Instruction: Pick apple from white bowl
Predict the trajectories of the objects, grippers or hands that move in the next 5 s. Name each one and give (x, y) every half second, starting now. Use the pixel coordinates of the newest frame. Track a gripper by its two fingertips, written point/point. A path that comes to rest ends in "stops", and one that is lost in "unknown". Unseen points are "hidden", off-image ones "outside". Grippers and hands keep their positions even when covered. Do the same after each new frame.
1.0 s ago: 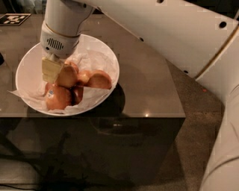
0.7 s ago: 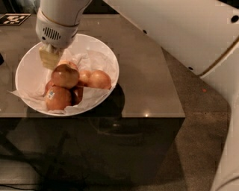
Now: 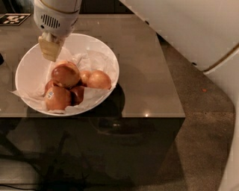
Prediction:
robot gripper: (51, 60)/(57, 54) (51, 60)/(57, 54) (48, 65)/(60, 50) (43, 72)/(64, 45) (38, 79)/(69, 40) (39, 83)/(73, 42) (41, 87)/(77, 44) (43, 90)/(82, 46) (46, 90)/(85, 46) (48, 89)/(87, 47) (49, 88)/(89, 47)

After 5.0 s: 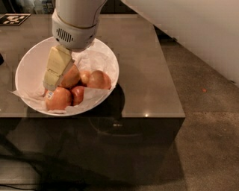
red-yellow apple: (66, 75) (66, 75) (66, 75) (66, 75) (66, 75) (66, 75) (66, 75) (67, 75) (66, 73) (61, 65) (56, 56)
robot gripper: (49, 88)/(89, 47) (47, 85)/(86, 47) (47, 85)/(86, 49) (49, 87)/(85, 54) (52, 87)/(83, 58) (53, 85)/(76, 67) (57, 82)/(74, 67) (57, 82)/(75, 67) (57, 79)/(74, 64) (51, 72)/(68, 55) (47, 64)/(64, 46)

